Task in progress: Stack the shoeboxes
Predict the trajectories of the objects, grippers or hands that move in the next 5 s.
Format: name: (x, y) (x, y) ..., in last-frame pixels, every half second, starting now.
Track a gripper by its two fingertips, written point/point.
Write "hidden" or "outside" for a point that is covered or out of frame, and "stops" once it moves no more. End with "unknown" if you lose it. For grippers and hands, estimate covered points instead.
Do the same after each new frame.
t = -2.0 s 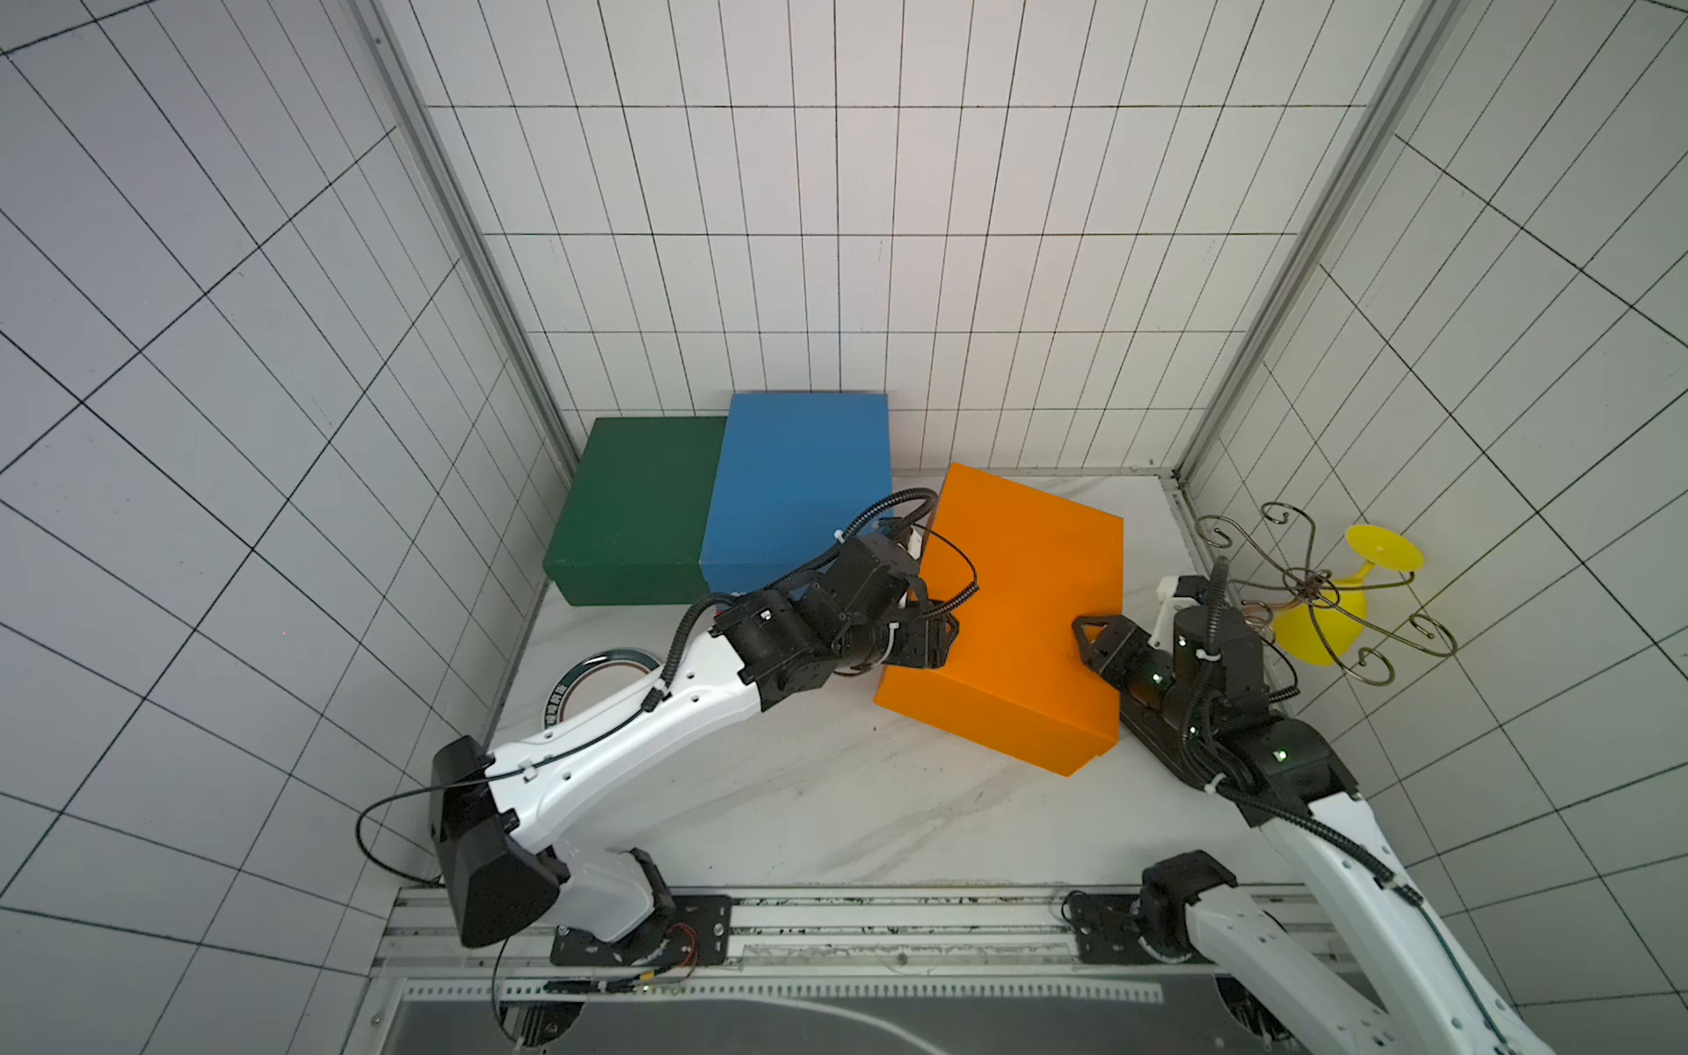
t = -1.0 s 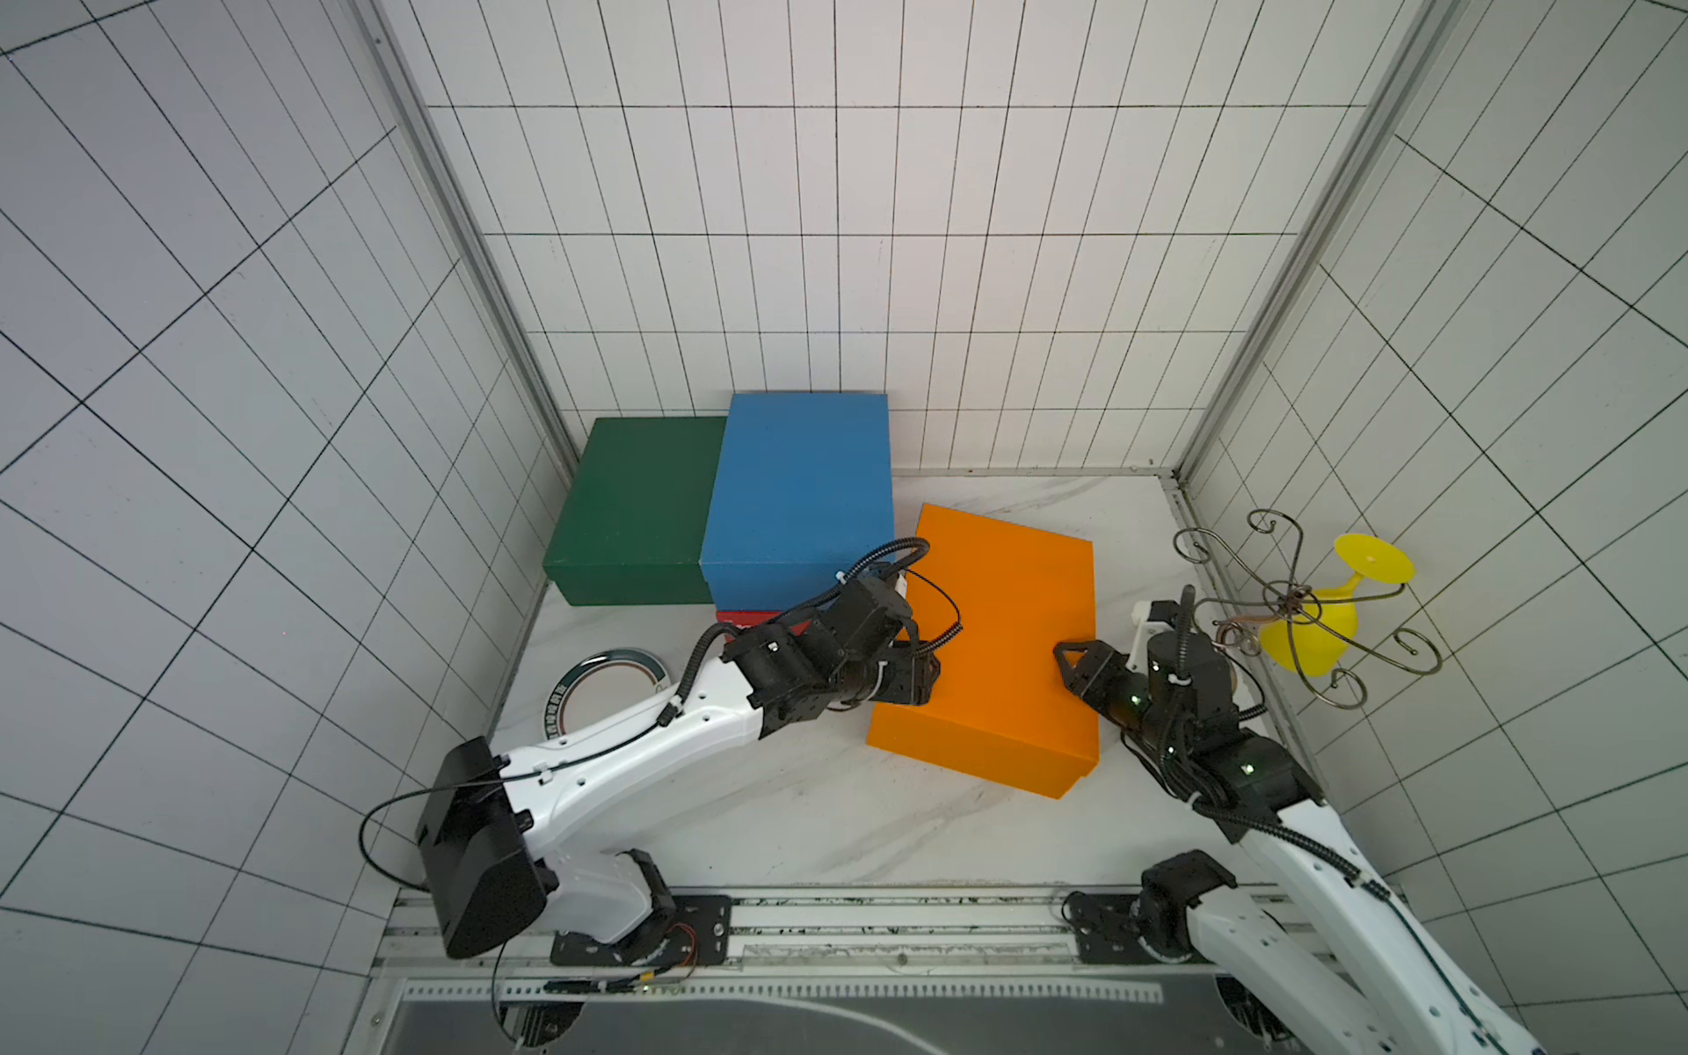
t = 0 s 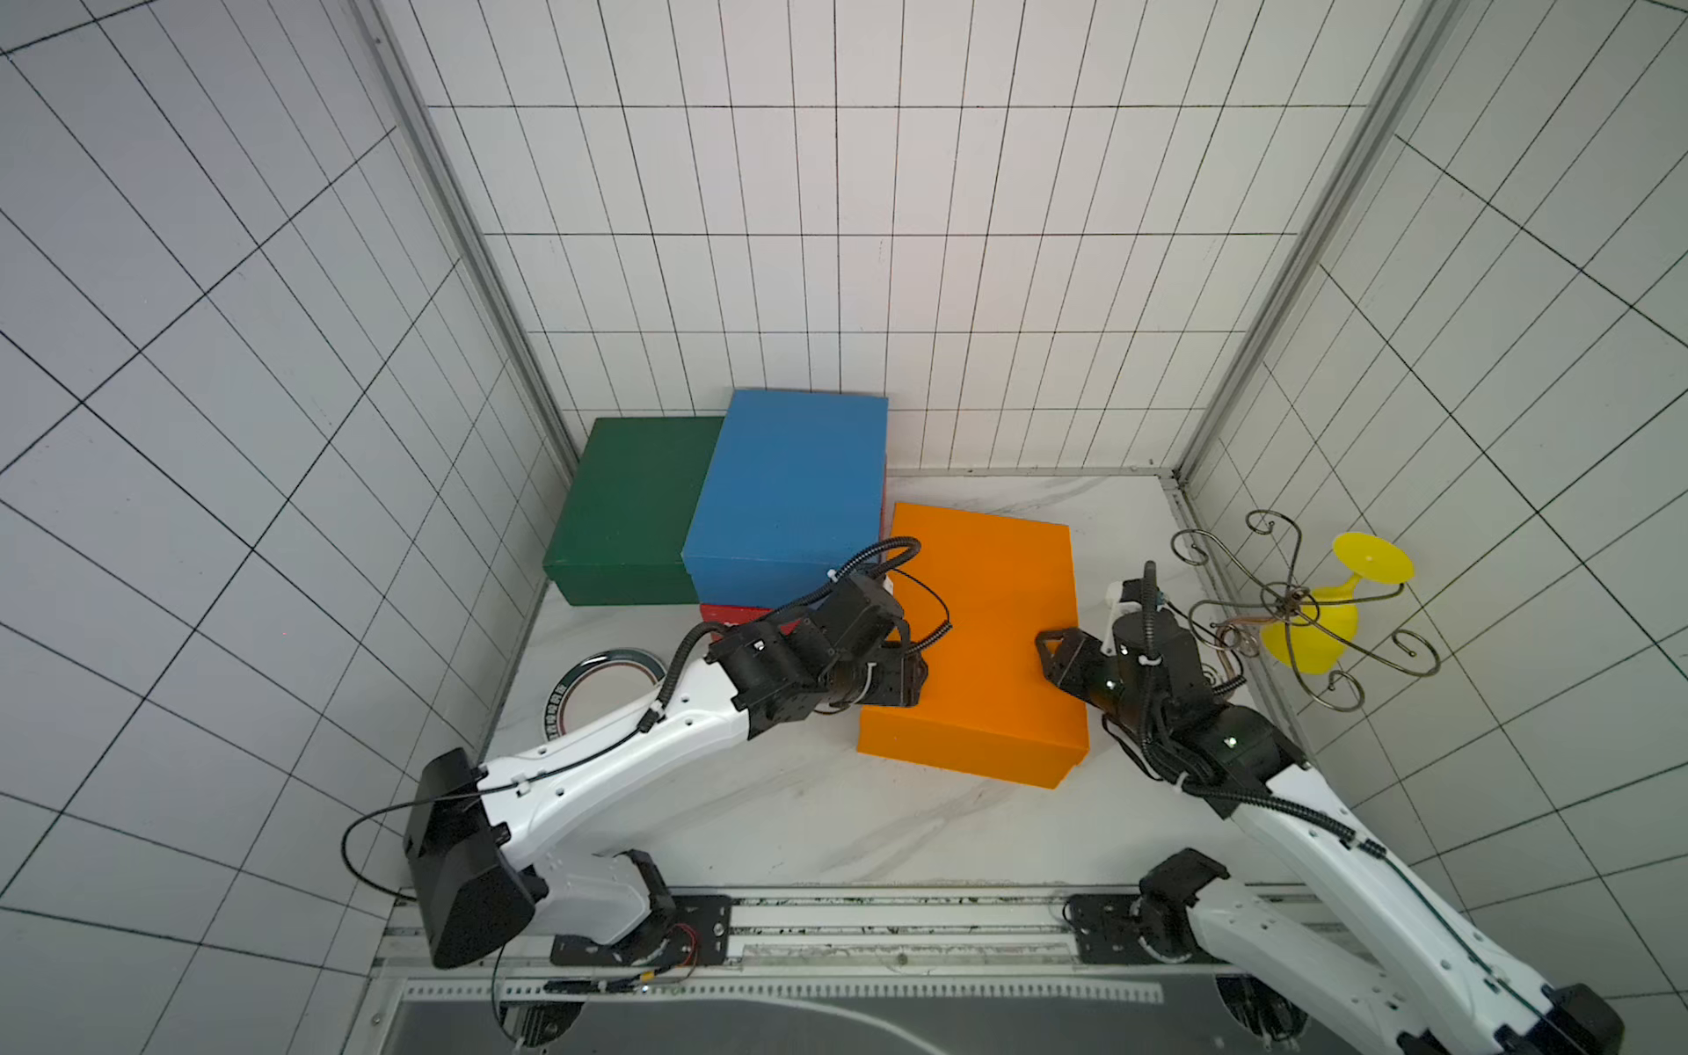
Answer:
orange shoebox: (976, 646) (983, 587) (983, 524) (940, 486) (865, 456) (800, 434) (782, 442) stops
robot's left gripper: (882, 670)/(928, 672) (882, 632)/(932, 636) (884, 572)/(938, 577) (841, 526)/(905, 533) (752, 447)/(807, 433) (700, 427)/(739, 402) (680, 430)/(717, 398) (632, 455)/(667, 418) (642, 525)/(644, 522) (654, 565)/(655, 563) (702, 601)/(703, 600)
robot's right gripper: (1033, 639)/(1058, 652) (1039, 594)/(1065, 606) (1051, 529)/(1079, 540) (1008, 489)/(1035, 500) (925, 453)/(950, 462) (865, 425)/(891, 432) (840, 429)/(874, 436) (888, 427)/(926, 432) (941, 497)/(943, 497) (916, 565)/(918, 565) (893, 603)/(895, 603)

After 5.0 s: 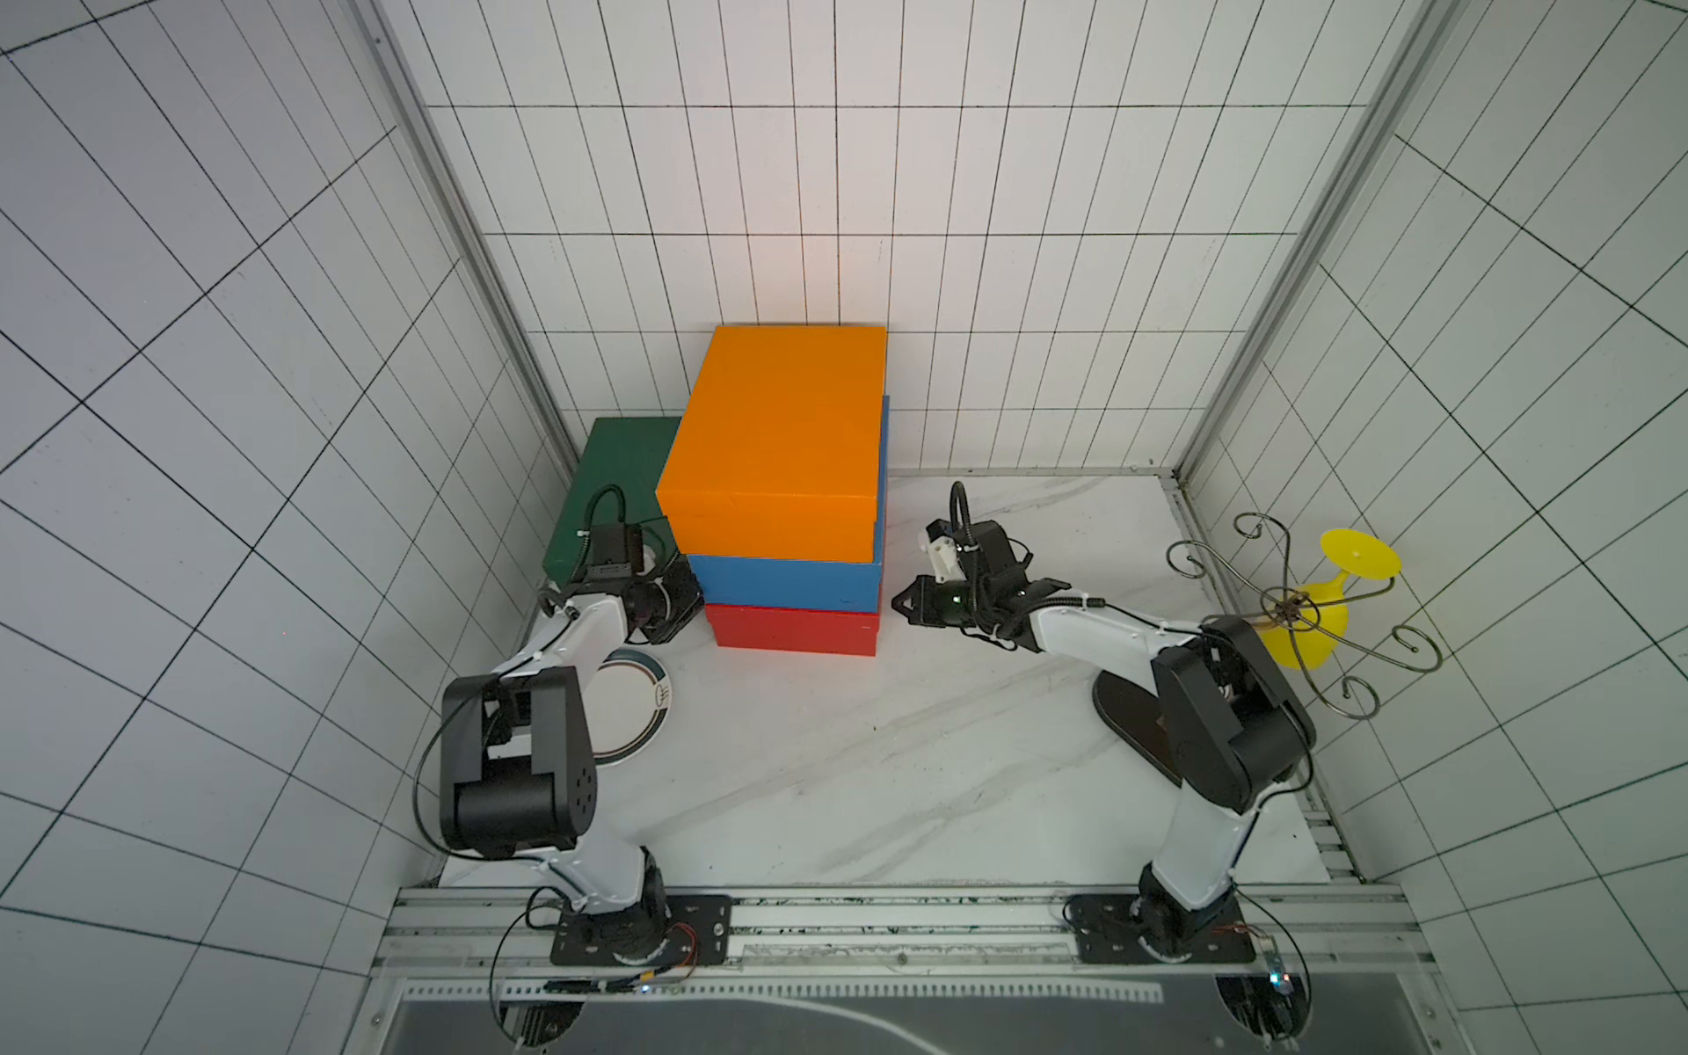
orange shoebox: (783, 446) (800, 439) (827, 436) (869, 439) (889, 441) (881, 443) (881, 443) (893, 443) (934, 443) (957, 443) (957, 443)
blue shoebox: (794, 504) (809, 496) (832, 492) (869, 496) (888, 499) (881, 501) (881, 501) (893, 501) (932, 502) (952, 506) (952, 506)
red shoebox: (797, 557) (811, 550) (834, 547) (868, 550) (885, 552) (878, 554) (878, 554) (889, 554) (923, 554) (939, 554) (939, 554)
robot's left gripper: (702, 601)/(703, 600) (721, 598)/(722, 597) (756, 601)/(757, 600) (795, 604)/(796, 604) (801, 602)/(802, 601) (728, 543)/(729, 542) (756, 581)/(758, 580) (785, 581)/(786, 581) (856, 587)/(857, 586) (780, 535)/(781, 534) (648, 475)/(652, 471)
robot's right gripper: (893, 603)/(895, 603) (890, 602)/(892, 603) (923, 611)/(925, 611) (961, 618)/(964, 618) (971, 624)/(973, 625) (957, 637)/(958, 637) (928, 695)/(930, 695) (921, 705)/(923, 705) (928, 687)/(930, 686) (918, 703)/(920, 702) (883, 728)/(885, 727)

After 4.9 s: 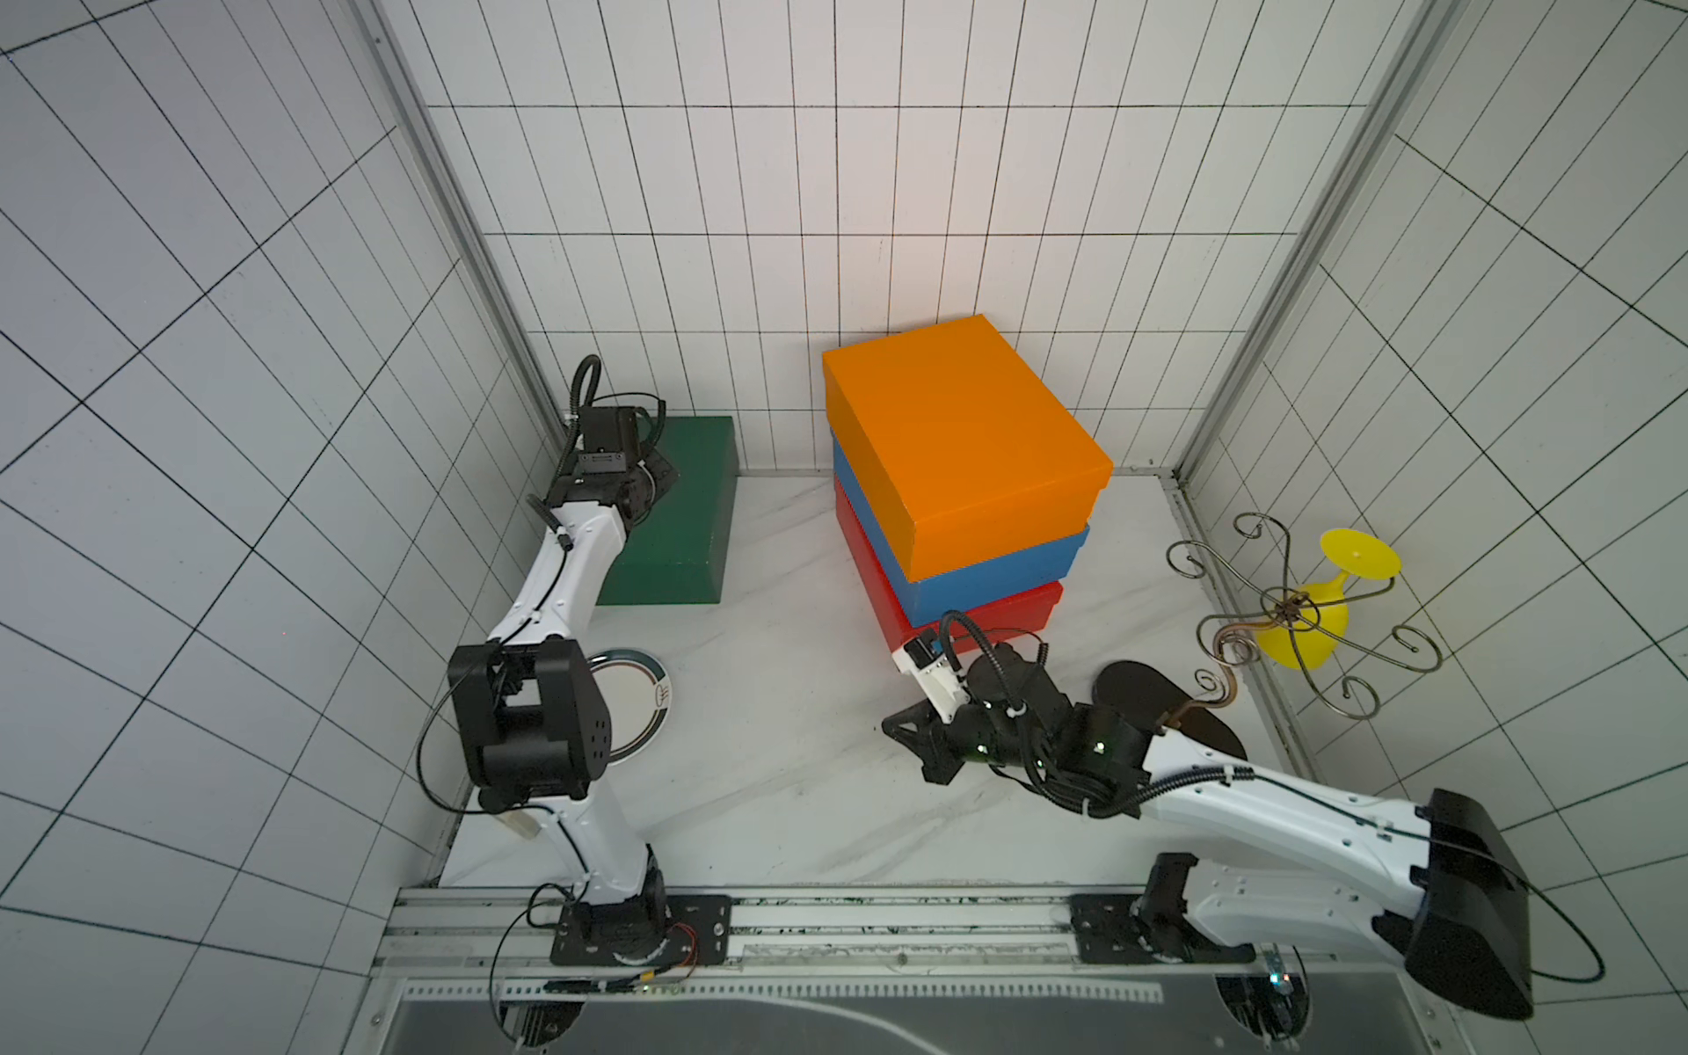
green shoebox: (646, 512) (646, 512) (663, 519) (730, 560) (781, 617) (775, 633) (775, 633) (775, 633) (773, 629) (766, 626) (762, 607)
robot's left gripper: (651, 478)/(655, 474) (650, 498)/(651, 498) (676, 526)/(678, 525) (762, 569)/(763, 568) (811, 637)/(813, 637) (759, 676)/(795, 659) (642, 649)/(689, 607) (675, 668)/(719, 626) (690, 681)/(730, 640) (690, 674)/(727, 639) (673, 653)/(710, 618)
robot's right gripper: (884, 726)/(886, 725) (882, 728)/(884, 727) (880, 726)/(882, 724) (882, 720)/(883, 718) (899, 709)/(900, 708) (897, 713)/(909, 704) (865, 706)/(907, 680) (844, 693)/(891, 673) (825, 692)/(866, 678) (824, 687)/(857, 679) (816, 700)/(846, 691)

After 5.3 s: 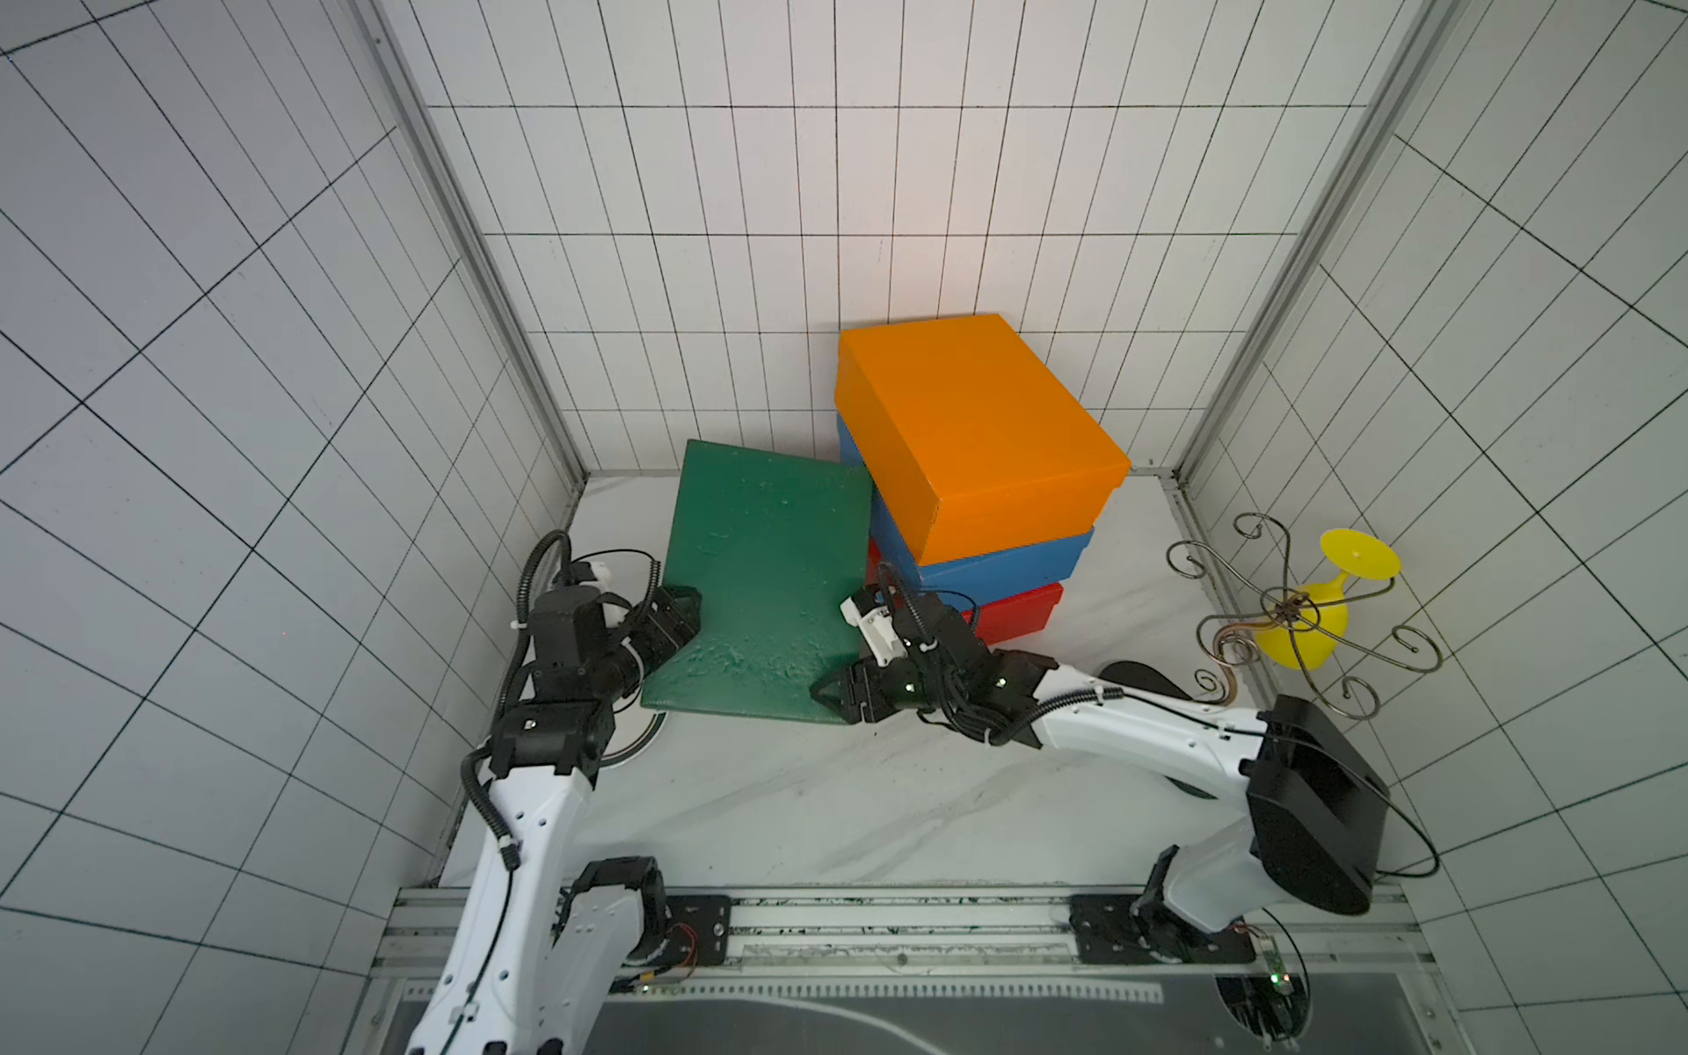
green shoebox: (762, 583) (736, 575) (719, 533) (703, 491) (709, 406) (773, 321) (870, 281) (943, 291) (966, 315) (977, 335) (978, 352)
robot's left gripper: (660, 631)/(699, 595) (640, 636)/(681, 597) (626, 613)/(666, 569) (621, 585)/(657, 538) (636, 506)/(674, 458) (690, 428)/(733, 379) (782, 390)/(830, 345) (851, 388)/(904, 350) (866, 374)/(919, 335) (885, 361)/(939, 317) (890, 368)/(942, 323)
robot's right gripper: (810, 692)/(841, 681) (799, 663)/(827, 651) (783, 579)/(810, 569) (783, 543)/(809, 533) (810, 457)/(837, 448) (884, 377)/(911, 371) (981, 350)/(1007, 348) (1041, 361)/(1064, 365) (1068, 372)/(1084, 378) (1071, 375)/(1095, 391) (1080, 375)/(1098, 396)

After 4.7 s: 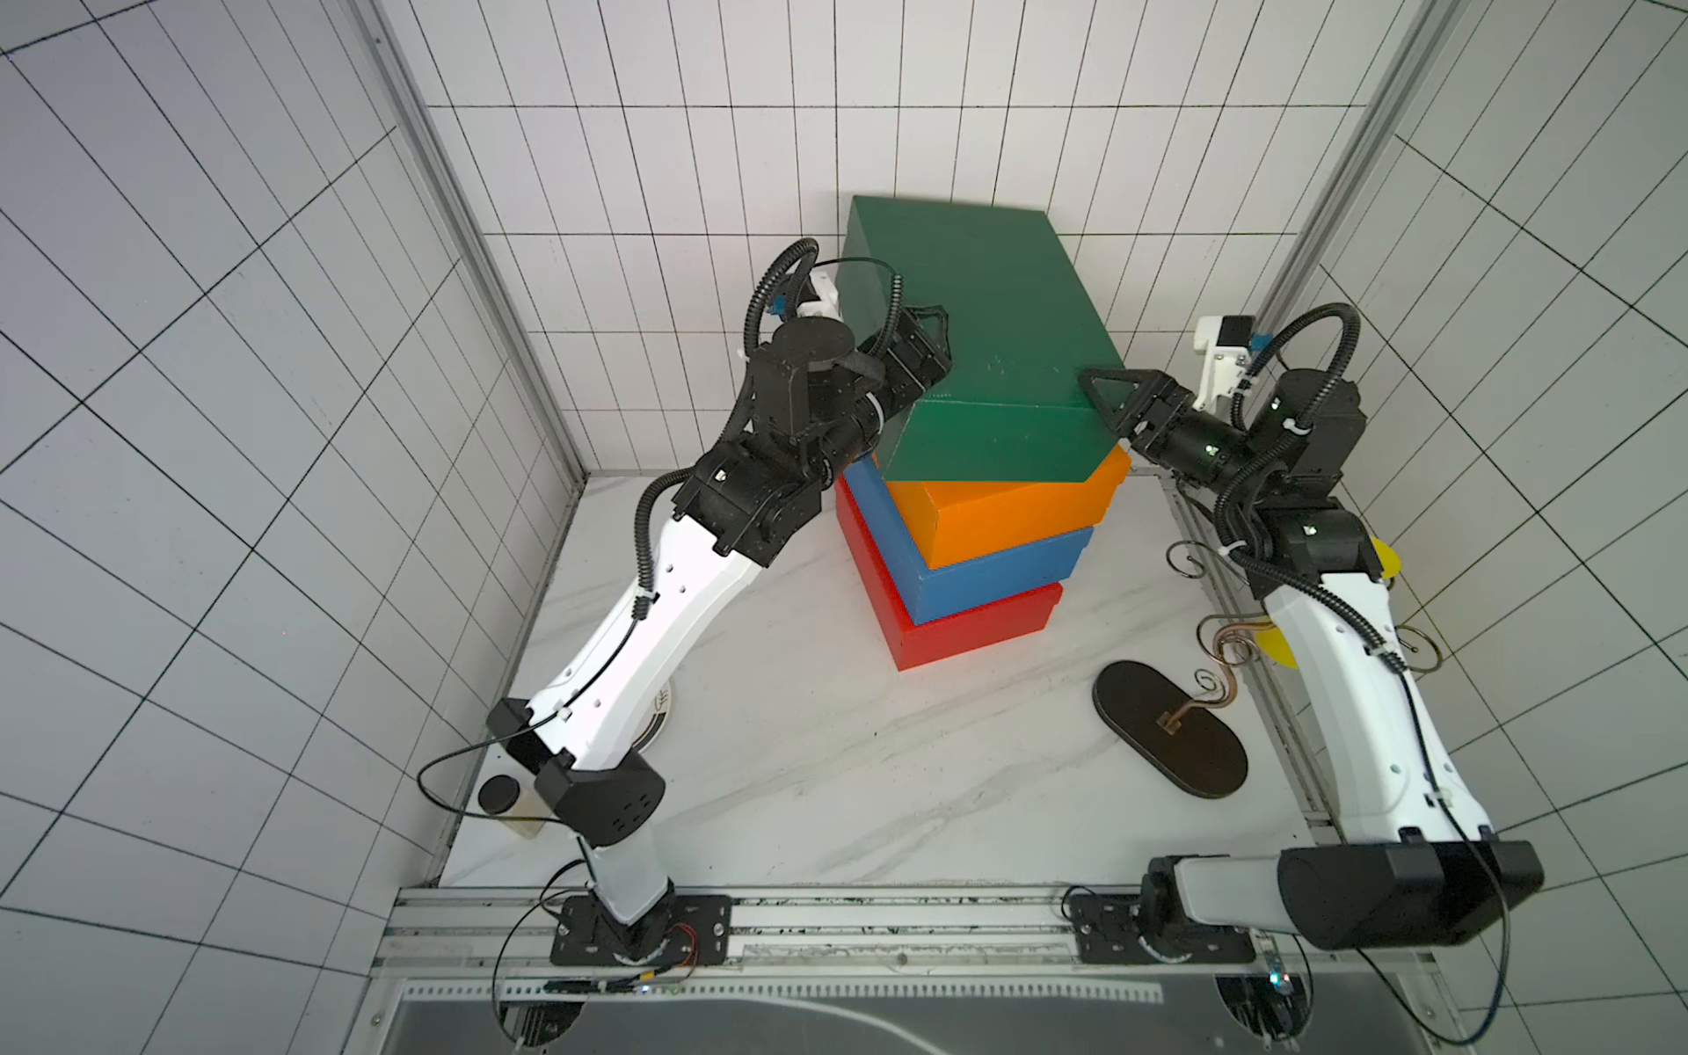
robot's left gripper: (894, 358)/(948, 314) (894, 368)/(947, 324) (900, 407)/(955, 364) (898, 418)/(951, 375) (858, 398)/(906, 351) (766, 404)/(806, 354) (736, 488)/(774, 445) (744, 543)/(783, 505) (764, 589)/(799, 556) (780, 604)/(813, 572) (786, 613)/(819, 583)
robot's right gripper: (1080, 374)/(1101, 393) (1083, 373)/(1102, 396) (1099, 348)/(1118, 375) (1112, 359)/(1139, 387) (1132, 374)/(1176, 403) (1150, 400)/(1185, 412) (1052, 581)/(1054, 581) (1004, 712)/(1006, 712) (1061, 686)/(1063, 686) (1061, 653)/(1063, 654) (1070, 605)/(1072, 606)

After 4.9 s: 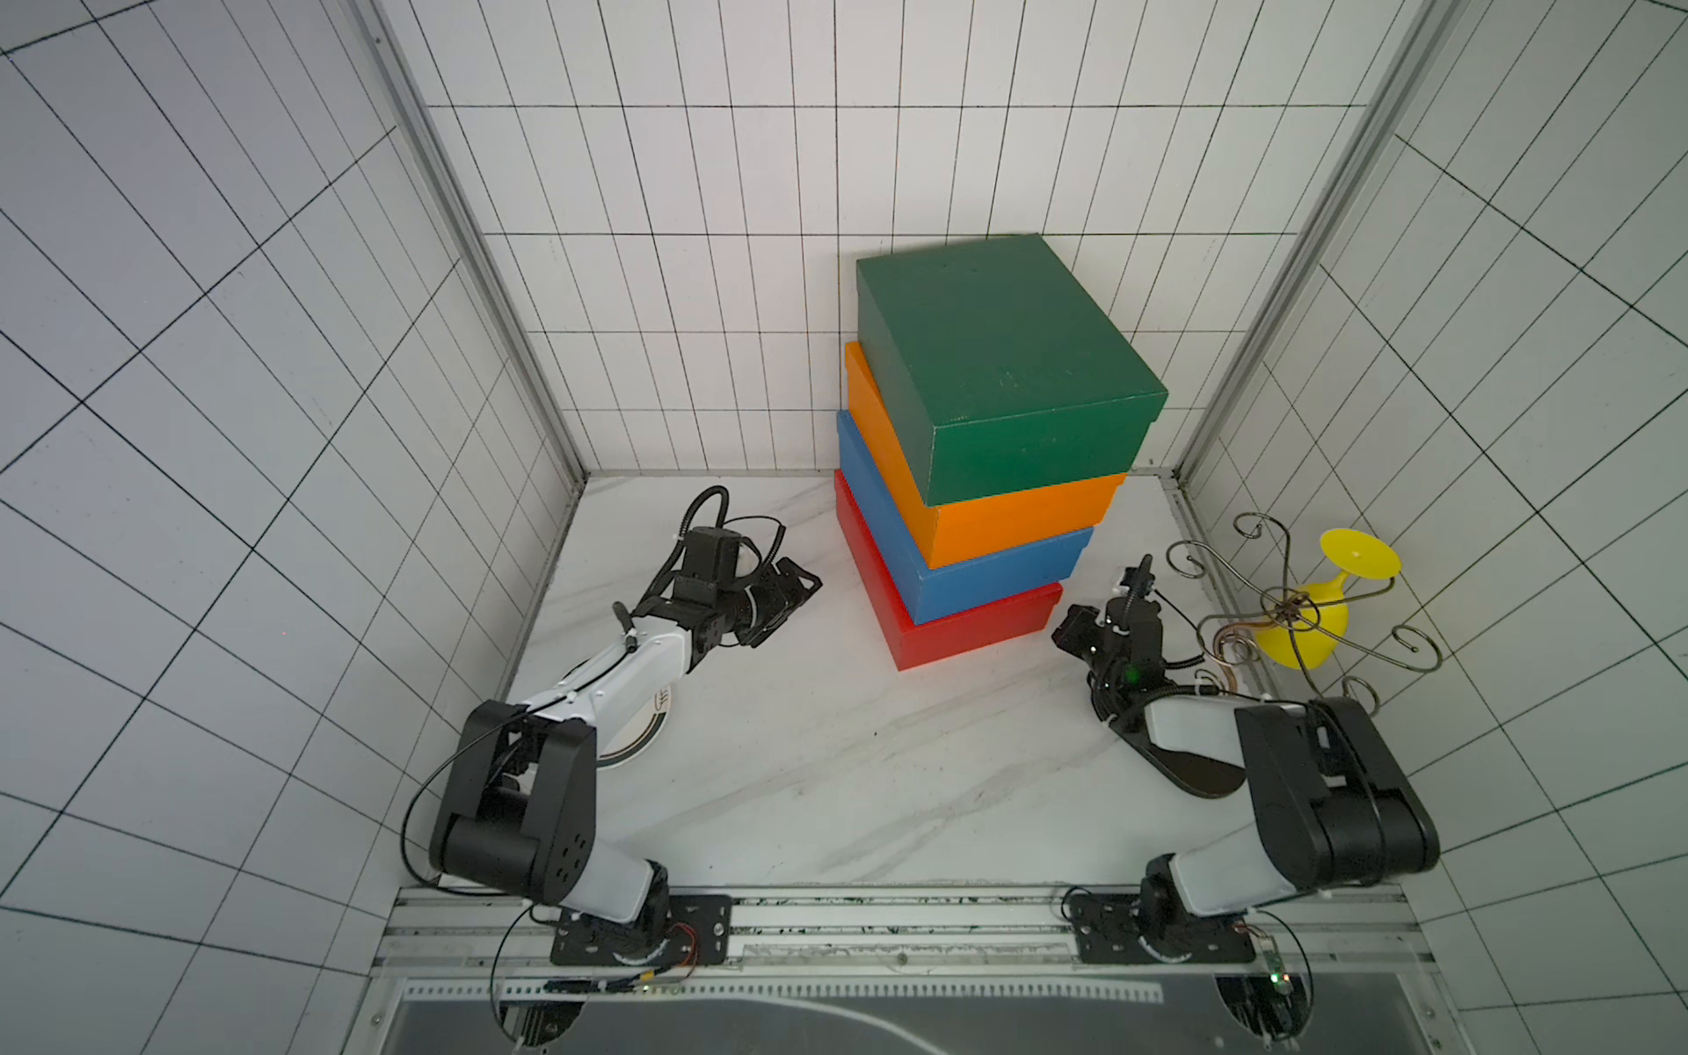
orange shoebox: (976, 438) (957, 438) (930, 438) (919, 438) (904, 445) (897, 480) (902, 502) stops
blue shoebox: (957, 501) (939, 498) (915, 497) (906, 496) (891, 501) (882, 538) (886, 560) stops
red shoebox: (939, 554) (926, 551) (902, 551) (893, 551) (881, 556) (873, 594) (878, 613) stops
green shoebox: (1002, 367) (976, 367) (942, 371) (930, 372) (912, 377) (903, 412) (904, 434) stops
robot's left gripper: (785, 613)/(818, 582) (769, 610)/(798, 577) (758, 558)/(781, 524) (784, 553)/(802, 520) (783, 579)/(802, 546) (770, 617)/(790, 582) (761, 650)/(784, 616) (766, 660)/(792, 628) (737, 654)/(764, 621) (749, 645)/(776, 616) (754, 652)/(782, 622)
robot's right gripper: (1074, 608)/(1076, 609) (1020, 603)/(1022, 603) (996, 611)/(998, 611) (985, 563)/(986, 564) (957, 567)/(959, 567) (955, 605)/(956, 605) (961, 619)/(963, 620) (979, 621)/(981, 621) (1006, 613)/(1007, 614) (984, 624)/(986, 624) (982, 631)/(985, 631)

